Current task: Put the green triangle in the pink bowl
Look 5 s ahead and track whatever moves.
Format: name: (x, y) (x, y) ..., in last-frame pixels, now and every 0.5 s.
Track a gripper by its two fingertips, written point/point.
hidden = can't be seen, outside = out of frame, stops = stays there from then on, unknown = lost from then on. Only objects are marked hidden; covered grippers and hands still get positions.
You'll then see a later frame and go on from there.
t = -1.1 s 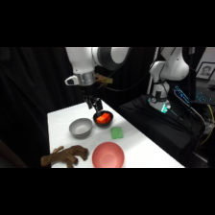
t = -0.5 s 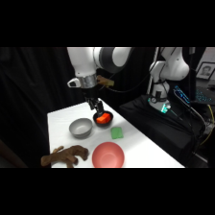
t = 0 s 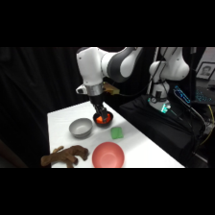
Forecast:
green foam piece: (117, 133) (117, 133) (117, 133) (117, 133) (117, 133) (117, 133) (117, 133) (116, 133) (116, 133) (116, 132) (116, 125)
gripper: (98, 113)/(104, 121) (104, 115)/(110, 123) (109, 117)/(113, 125) (112, 119)/(116, 127) (113, 123)/(117, 131) (115, 124)/(118, 133) (115, 126)/(118, 135) (115, 129)/(117, 134) (115, 131)/(116, 133) (116, 130)/(116, 131) (115, 124)/(116, 125)

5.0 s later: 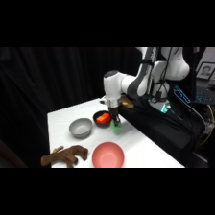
green foam piece: (116, 125) (117, 119) (118, 117) (115, 118) (111, 124) (107, 134) (106, 144) (106, 151) (107, 157) (107, 161) (107, 161)
gripper: (115, 124)/(116, 125) (116, 118)/(117, 119) (117, 116)/(118, 118) (114, 117)/(115, 119) (110, 123)/(111, 124) (106, 131)/(108, 133) (106, 140)/(107, 143) (105, 148)/(106, 151) (106, 154)/(107, 156) (104, 152)/(109, 161) (103, 149)/(111, 163)

